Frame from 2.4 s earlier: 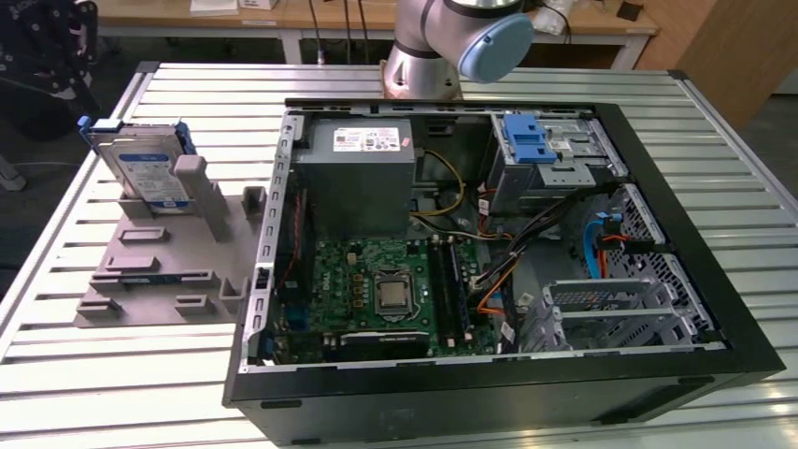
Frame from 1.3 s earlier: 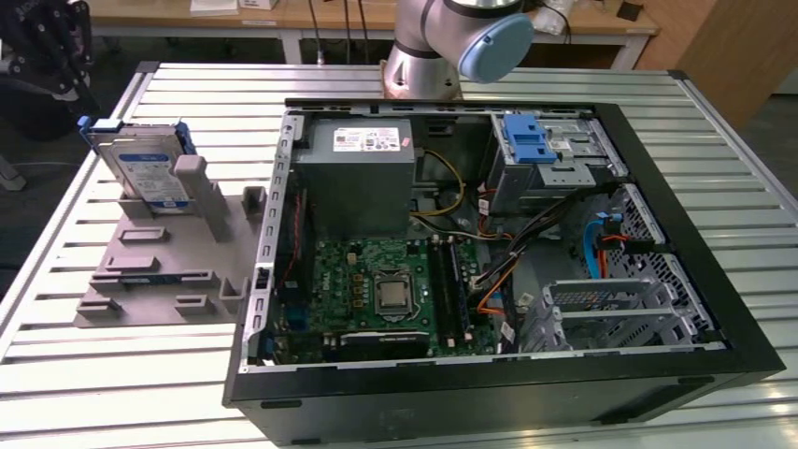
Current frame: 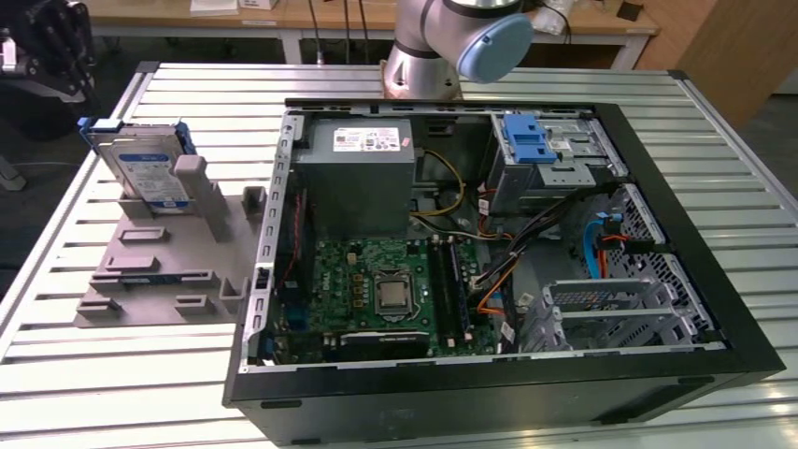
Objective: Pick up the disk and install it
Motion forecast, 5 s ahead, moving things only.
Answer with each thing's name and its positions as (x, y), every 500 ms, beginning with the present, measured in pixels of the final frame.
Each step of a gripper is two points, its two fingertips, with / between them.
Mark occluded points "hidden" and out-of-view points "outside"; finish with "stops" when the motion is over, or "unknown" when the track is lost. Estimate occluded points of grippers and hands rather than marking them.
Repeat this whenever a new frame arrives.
black robot gripper: (94, 120)/(100, 110) (94, 124)/(104, 107) (93, 127)/(108, 106) (92, 128)/(109, 104) (91, 130)/(109, 103) stops

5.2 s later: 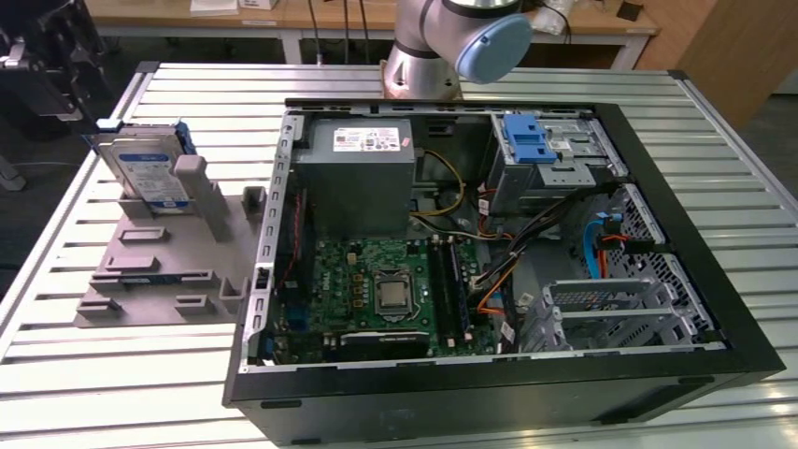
black robot gripper: (90, 136)/(111, 104) (94, 138)/(113, 106) (96, 139)/(115, 108) (96, 141)/(116, 110) (97, 143)/(116, 112) (97, 146)/(117, 114) (98, 147)/(118, 116) (100, 149)/(118, 118) (101, 151)/(118, 120) (104, 153)/(120, 122) (107, 154)/(122, 123)

